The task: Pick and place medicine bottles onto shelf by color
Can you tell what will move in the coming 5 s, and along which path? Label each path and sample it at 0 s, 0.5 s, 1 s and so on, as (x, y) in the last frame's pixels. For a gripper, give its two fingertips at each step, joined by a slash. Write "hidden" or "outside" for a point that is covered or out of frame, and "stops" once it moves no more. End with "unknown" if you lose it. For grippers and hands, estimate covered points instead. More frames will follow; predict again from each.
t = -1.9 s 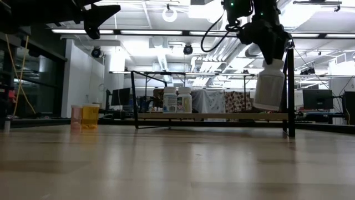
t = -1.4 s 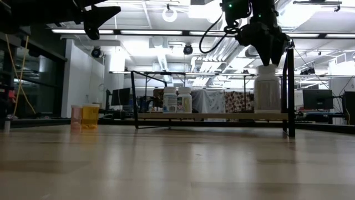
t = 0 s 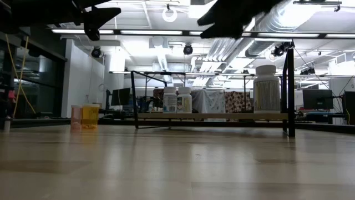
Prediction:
amber pill bottle: (90, 116) (90, 116) (90, 116) (90, 116) (90, 116) (89, 116) (89, 116) (89, 116) (90, 116) (95, 113) (114, 95)
robot's left gripper: (121, 9)/outside (121, 14)/(119, 2) (105, 69)/(111, 67) (99, 86)/(109, 86) (90, 102)/(102, 103) (90, 106)/(102, 106) (87, 108)/(98, 108) (87, 108)/(98, 108) (90, 107)/(98, 108) (95, 104)/(102, 103) (117, 90)/(123, 84)
robot's right gripper: (196, 24)/(199, 36) (199, 9)/(200, 25) (199, 13)/(200, 29) (199, 12)/(200, 29) (198, 16)/(200, 32) stops

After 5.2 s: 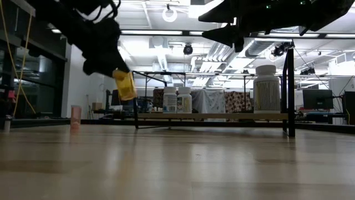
large white bottle: (267, 89) (267, 89) (265, 89) (262, 87) (259, 87) stops
amber pill bottle: (125, 84) (154, 88) (158, 97) (157, 100) stops
robot's left gripper: (125, 79)/(130, 73) (152, 81)/(159, 81) (155, 94)/(163, 94) (154, 92)/(162, 93) (152, 92)/(160, 94) (153, 93)/(161, 94) (153, 84)/(164, 84) (149, 78)/(159, 78) (142, 77)/(150, 76) (152, 83)/(152, 83) (154, 88)/(154, 88)

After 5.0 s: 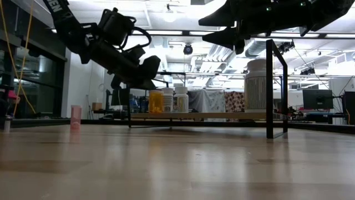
robot's left gripper: (154, 88)/(154, 88) (153, 89)/(153, 89) (153, 89)/(153, 89) (154, 90)/(154, 90) (154, 91)/(154, 91) (153, 82)/(153, 82) (140, 62)/(140, 62) (132, 26)/(132, 25) (129, 35)/(130, 32) stops
robot's right gripper: (198, 23)/(201, 37) (198, 23)/(201, 37) (198, 23)/(201, 37) (198, 23)/(201, 37) (198, 23)/(201, 37) (198, 24)/(201, 38) (199, 24)/(201, 38) outside/(194, 5) outside/(301, 15) outside outside

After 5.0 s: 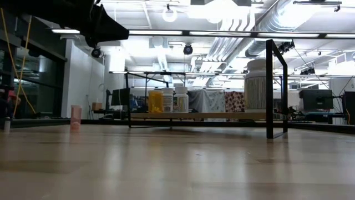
blue TUMS bottle: hidden hidden hidden hidden hidden (229, 51) (236, 66) (244, 81) (249, 90) stops
robot's right gripper: outside outside outside outside outside (226, 48)/(230, 50) (242, 79)/(246, 79) (241, 86)/(248, 86) (240, 86)/(248, 86) (232, 75)/(239, 76) (213, 59)/(217, 61)

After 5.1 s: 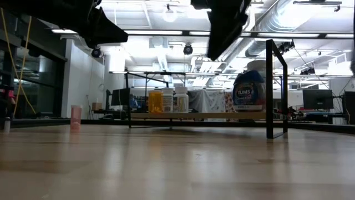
slim pink bottle: (76, 117) (76, 117) (76, 117) (76, 117) (76, 117) (76, 117) (76, 117) (76, 117) (84, 112) (108, 98) (136, 85)
robot's left gripper: (128, 39)/(129, 37) (129, 36)/(130, 34) (128, 40)/(129, 38) (101, 79)/(107, 78) (73, 100)/(84, 100) (77, 107)/(88, 107) (75, 110)/(85, 111) (75, 109)/(84, 110) (77, 109)/(82, 110) (105, 92)/(109, 91) (134, 77)/(137, 75)
robot's right gripper: (208, 58)/(212, 61) (145, 20)/(151, 30) (141, 12)/(147, 21) (141, 12)/(147, 21) (141, 12)/(147, 21) (141, 12)/(147, 21) (141, 12)/(147, 21) (141, 12)/(147, 21) (141, 12)/(147, 21) (141, 12)/(147, 21) outside

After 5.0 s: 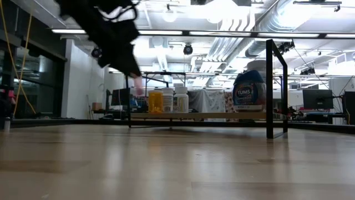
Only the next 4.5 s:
slim pink bottle: (138, 84) (172, 93) (172, 98) (171, 102) stops
robot's left gripper: (137, 77)/(140, 75) (171, 85)/(175, 85) (172, 94)/(176, 95) (170, 95)/(174, 96) (167, 84)/(174, 86) (160, 53)/(165, 50) (127, 0)/outside outside (122, 4)/outside (122, 5)/outside

